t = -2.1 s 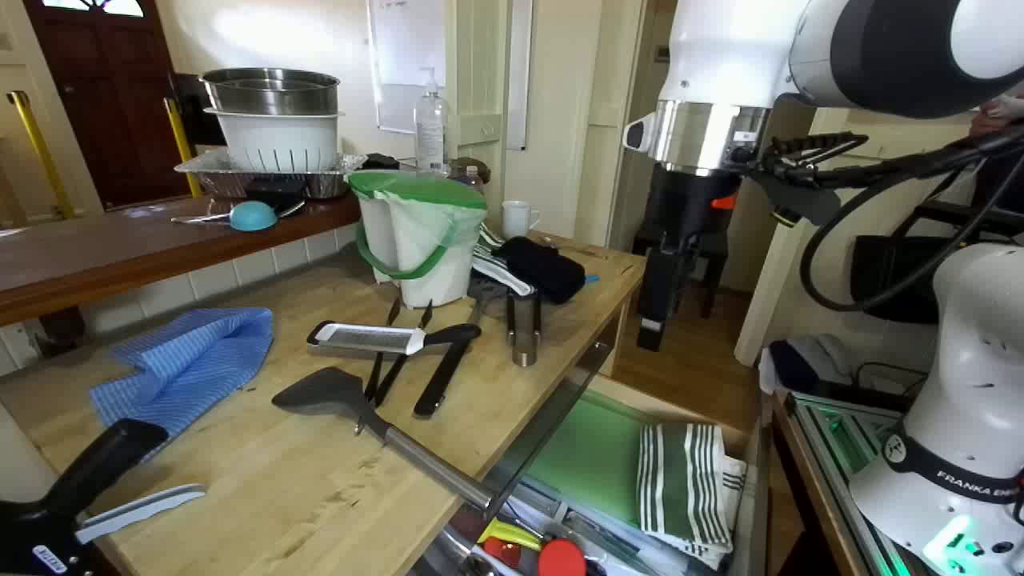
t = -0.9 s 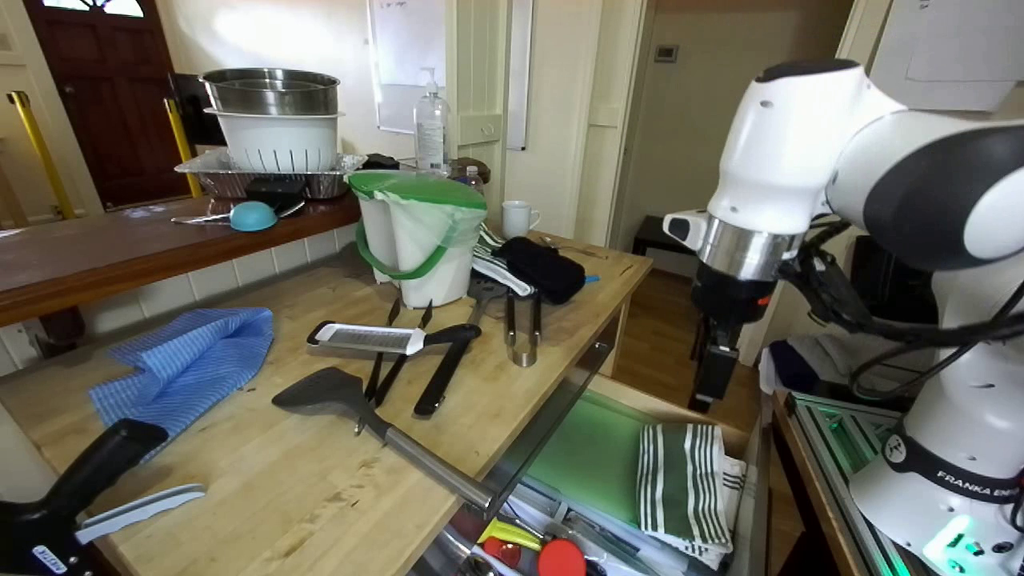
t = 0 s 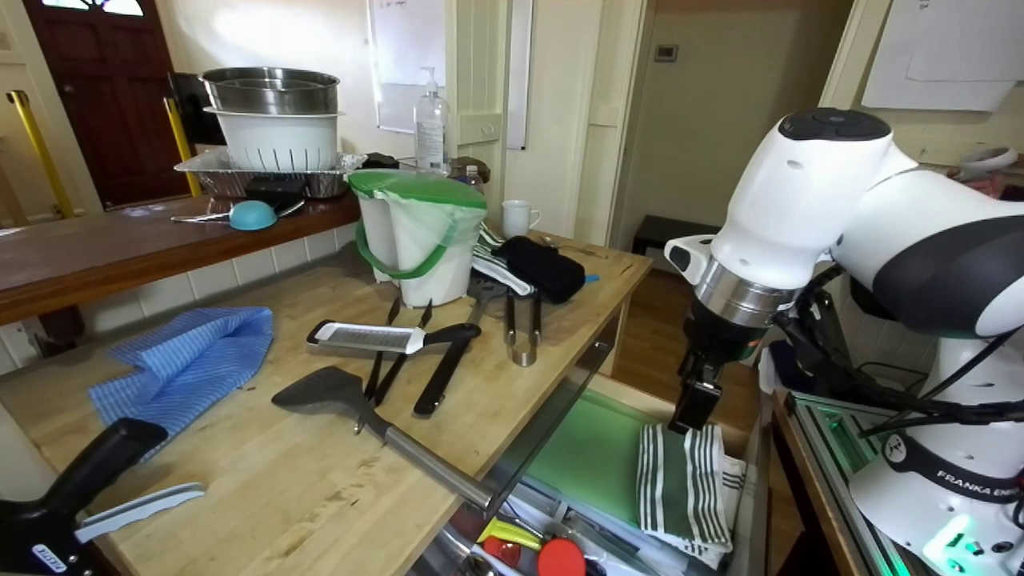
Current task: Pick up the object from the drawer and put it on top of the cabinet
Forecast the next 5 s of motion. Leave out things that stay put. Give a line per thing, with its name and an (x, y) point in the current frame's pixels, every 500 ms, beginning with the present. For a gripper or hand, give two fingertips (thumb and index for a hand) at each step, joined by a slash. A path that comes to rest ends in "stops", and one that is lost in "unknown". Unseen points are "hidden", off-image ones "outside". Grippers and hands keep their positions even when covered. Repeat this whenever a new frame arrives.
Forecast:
gripper: (683, 377)/(676, 427) (677, 413)/(661, 460) (678, 441)/(666, 491) (675, 457)/(666, 508) (681, 492)/(677, 541) (677, 492)/(673, 540) (655, 500)/(652, 550) (644, 506)/(639, 557) (632, 522)/(621, 573) (639, 549)/outside (613, 545)/outside

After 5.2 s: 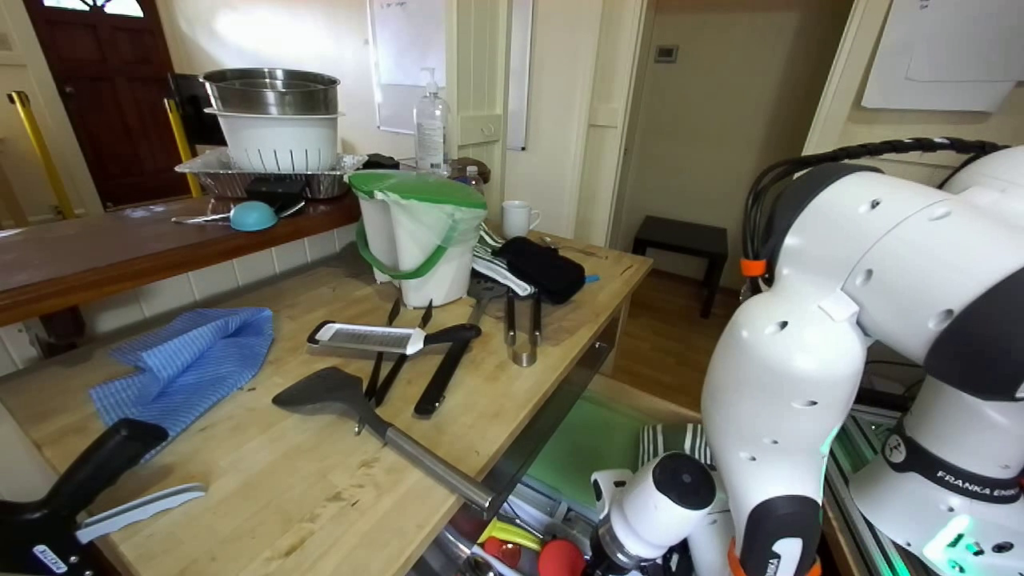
gripper: (597, 551)/outside (566, 538)/outside (555, 532)/(528, 570) (540, 515)/(512, 549) (555, 513)/(528, 546) (551, 526)/(523, 559) (536, 527)/(516, 547) (532, 526)/(525, 533) (536, 524)/(532, 528) (543, 546)/(541, 548) (572, 558)/(570, 561)

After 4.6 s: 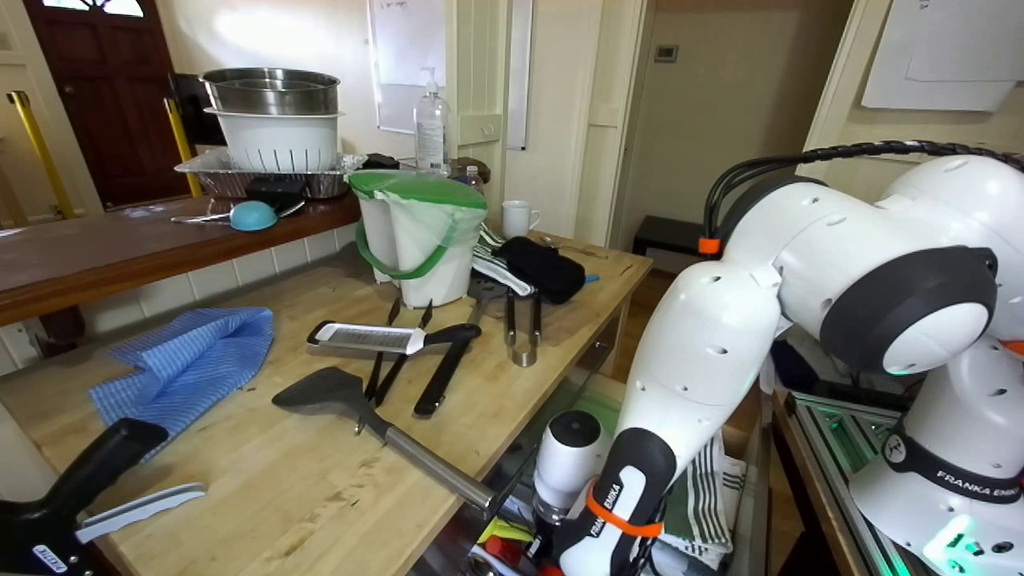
potato masher with black handle: (531, 544) (556, 544) (582, 539) (614, 532) (641, 524) (658, 522) (656, 513) (644, 502) (624, 488) (609, 459) (565, 396)
gripper: (546, 551)/(544, 554) (578, 555)/(577, 558) (596, 542)/(595, 545) (627, 539)/(626, 543) (640, 532)/(640, 535) (662, 534)/(663, 537) (661, 527)/(662, 530) (644, 517)/(645, 520) (625, 509)/(625, 511) (610, 482)/(611, 484) (572, 422)/(572, 423)

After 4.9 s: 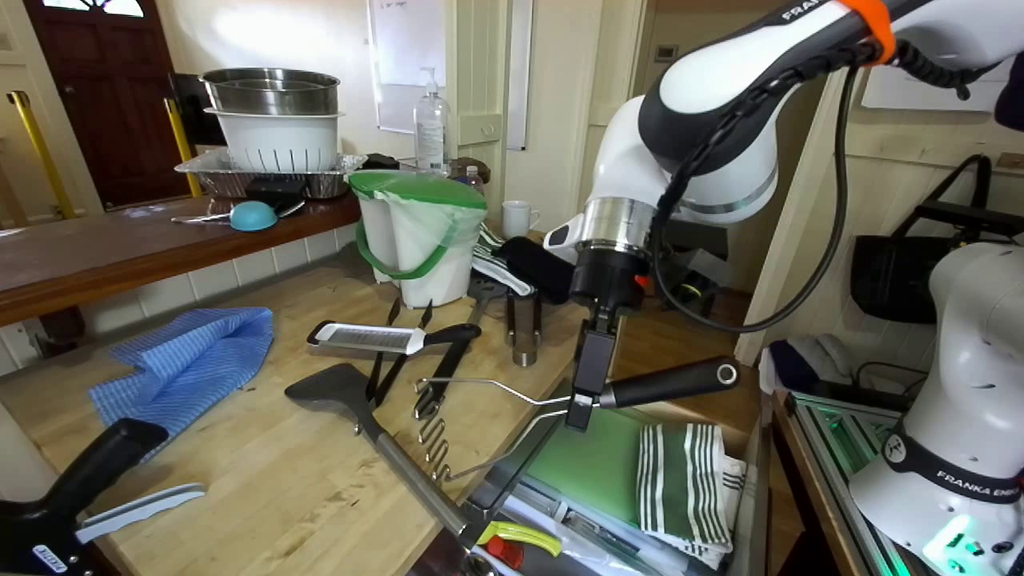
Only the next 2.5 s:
potato masher with black handle: (573, 403) (517, 352) (465, 351) (440, 341) (398, 338) (378, 343)
roll of tape: hidden hidden hidden (968, 189) (913, 192) (907, 214)
human hand: outside outside outside (970, 184)/(952, 198) (911, 191)/(895, 204) (905, 210)/(889, 227)
gripper: (578, 432)/(578, 433) (513, 378)/(513, 378) (459, 377)/(458, 378) (445, 367)/(444, 368) (400, 355)/(398, 356) (375, 360)/(372, 361)

